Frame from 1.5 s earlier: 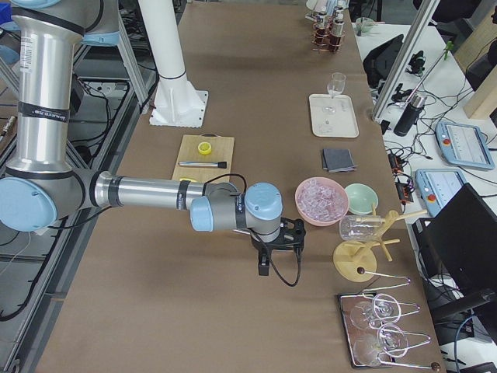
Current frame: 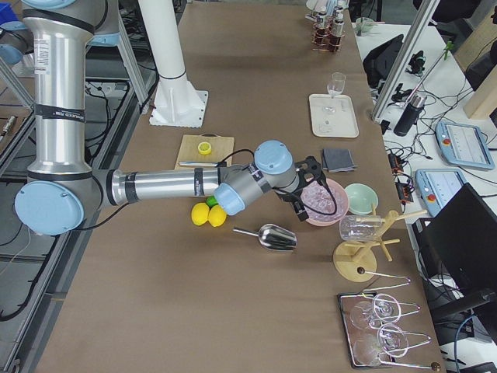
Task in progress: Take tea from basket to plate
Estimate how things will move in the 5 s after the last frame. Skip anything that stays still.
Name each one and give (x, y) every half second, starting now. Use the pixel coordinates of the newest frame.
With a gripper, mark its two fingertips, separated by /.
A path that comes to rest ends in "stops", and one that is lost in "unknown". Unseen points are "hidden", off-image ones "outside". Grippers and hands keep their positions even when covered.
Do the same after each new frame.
tea bottle with white cap: (336, 33) (336, 33) (336, 33) (336, 33) (336, 33) (336, 33) (336, 33) (336, 32) (335, 31) (327, 27) (307, 34)
copper wire basket: (328, 33) (328, 33) (328, 33) (328, 33) (328, 33) (328, 33) (328, 33) (327, 32) (327, 31) (319, 25) (299, 30)
tea bottle with white cap: (320, 27) (320, 27) (320, 27) (320, 27) (320, 27) (320, 27) (320, 27) (320, 26) (320, 25) (312, 19) (293, 24)
tea bottle with white cap: (336, 23) (336, 23) (336, 23) (336, 23) (336, 23) (336, 23) (336, 23) (336, 22) (336, 21) (329, 16) (311, 20)
robot's left gripper: outside/(258, 2) outside outside outside outside outside outside outside outside outside outside
robot's right gripper: (292, 195)/(303, 218) (297, 153)/(315, 169) (300, 127)/(320, 140) (294, 114)/(314, 126) (285, 92)/(305, 100) (276, 74)/(297, 80) (279, 77)/(300, 82) (275, 71)/(296, 76) (273, 70)/(293, 74) (272, 74)/(292, 79) (263, 87)/(283, 92)

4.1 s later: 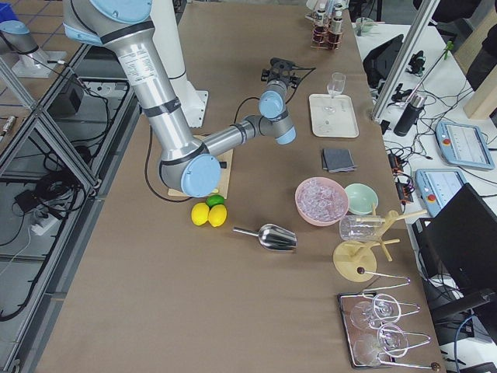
tea bottle with white cap: (335, 30) (324, 25) (300, 37) (286, 53) (282, 70) (278, 87) (276, 96) (274, 97) stops
copper wire basket: (327, 30) (316, 23) (292, 33) (278, 47) (273, 64) (268, 81) (265, 90) stops
tea bottle with white cap: (320, 24) (309, 18) (286, 26) (272, 40) (266, 58) (260, 76) (256, 85) stops
tea bottle with white cap: (336, 20) (326, 15) (306, 23) (292, 35) (286, 51) (280, 67) (276, 75) (273, 75) (273, 76) (275, 79) (275, 80)
robot's left gripper: outside outside outside (285, 9)/(289, 8) (268, 39)/(272, 39) (266, 46)/(270, 46) (267, 51)/(271, 50) (268, 54)/(273, 54) (268, 53)/(273, 52) (268, 52)/(273, 51) (270, 58)/(275, 57)
robot's right gripper: (273, 70)/(293, 75) (271, 76)/(291, 81) (261, 89)/(281, 94) (258, 102)/(279, 101) (257, 105)/(278, 102) (257, 105)/(278, 102) (257, 105)/(278, 103) (257, 105)/(278, 103) (260, 98)/(281, 96) (264, 86)/(283, 86) (261, 85)/(281, 85)

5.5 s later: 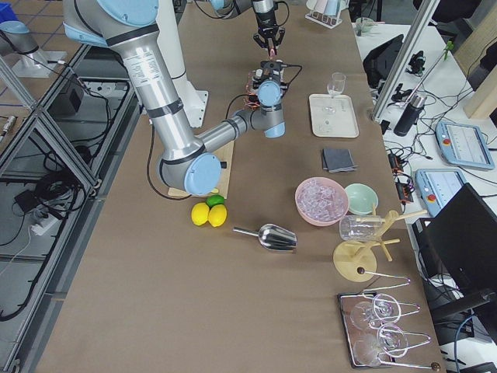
tea bottle with white cap: (269, 99) (269, 99) (269, 99) (269, 99) (270, 98) (270, 97) (270, 96) hidden hidden (351, 76) (351, 84)
copper wire basket: (264, 93) (264, 93) (264, 93) (264, 93) (264, 93) (264, 93) (264, 93) (265, 95) (269, 88) (275, 76) (291, 61)
tea bottle with white cap: (256, 89) (256, 89) (256, 89) (256, 89) (256, 89) (256, 89) (256, 89) (257, 90) (261, 84) (267, 73) (284, 57)
tea bottle with white cap: (275, 81) (275, 81) (275, 81) (275, 81) (275, 81) (275, 81) (275, 81) hidden hidden (290, 63) (302, 52)
robot's left gripper: (270, 58)/(275, 57) (270, 57)/(275, 57) (270, 57)/(275, 57) (270, 57)/(275, 57) (270, 57)/(275, 57) (270, 57)/(275, 56) (270, 56)/(275, 56) (270, 56)/(275, 55) (272, 52)/(276, 51) (279, 37)/(284, 36) (295, 18)/(299, 17)
robot's right gripper: (263, 83)/(282, 84) (269, 83)/(288, 85) (271, 86)/(290, 88) (273, 85)/(284, 87) (274, 87)/(282, 88) (274, 89)/(281, 91) (272, 80)/(279, 82) (279, 65)/(287, 67) (302, 51)/(310, 53) (336, 50)/(345, 53) (360, 55)/(368, 58)

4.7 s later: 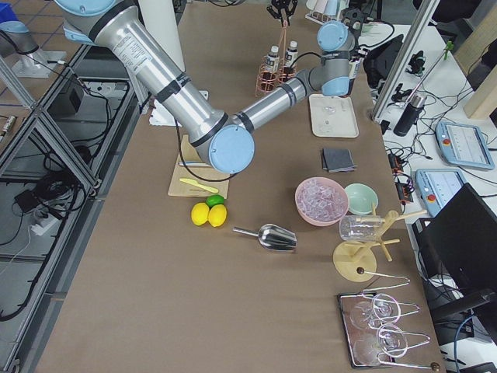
tea bottle with white cap: (351, 76) (350, 88) (350, 100) (345, 106) (339, 110) (337, 110) stops
copper wire basket: (277, 72) (299, 55) (320, 38) (324, 32) (323, 30) (326, 31) stops
tea bottle with white cap: (269, 68) (291, 50) (313, 32) (317, 27) (317, 24) (319, 25) stops
tea bottle with white cap: (290, 63) (309, 45) (328, 28) (332, 23) (332, 21) (334, 22) stops
robot's left gripper: (284, 31)/(288, 30) (303, 8)/(308, 7) outside outside outside outside outside outside outside outside/(274, 1) outside/(265, 2)
robot's right gripper: (349, 52)/(357, 54) (361, 59)/(368, 62) (354, 82)/(360, 85) (345, 90)/(351, 93) (341, 92)/(347, 95) (338, 92)/(344, 95) (332, 92)/(343, 97) (329, 80)/(345, 87) (310, 70)/(328, 79) (291, 85)/(306, 99) (283, 124)/(297, 141)

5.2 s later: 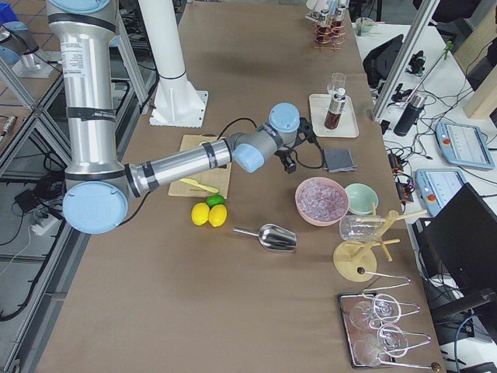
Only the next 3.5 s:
robot's right gripper: (276, 148)/(287, 167) (257, 197)/(262, 221) (248, 228)/(245, 253) (271, 229)/(266, 253) stops

